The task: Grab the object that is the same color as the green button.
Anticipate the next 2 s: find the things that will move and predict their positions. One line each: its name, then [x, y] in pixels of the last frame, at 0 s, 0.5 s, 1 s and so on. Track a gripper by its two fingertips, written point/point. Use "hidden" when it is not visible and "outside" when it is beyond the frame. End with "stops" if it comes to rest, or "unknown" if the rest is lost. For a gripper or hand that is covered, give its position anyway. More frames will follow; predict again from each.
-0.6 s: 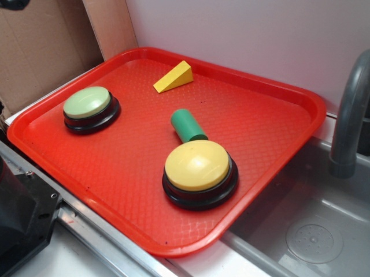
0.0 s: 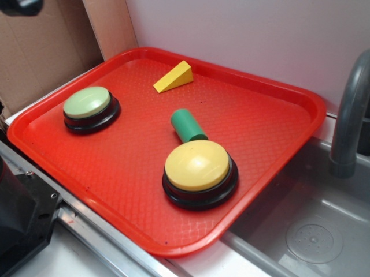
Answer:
robot's right gripper: outside/[32, 14] [68, 53]/[120, 32] [151, 105]/[195, 84] [166, 135]/[209, 120] [175, 143]/[208, 134]

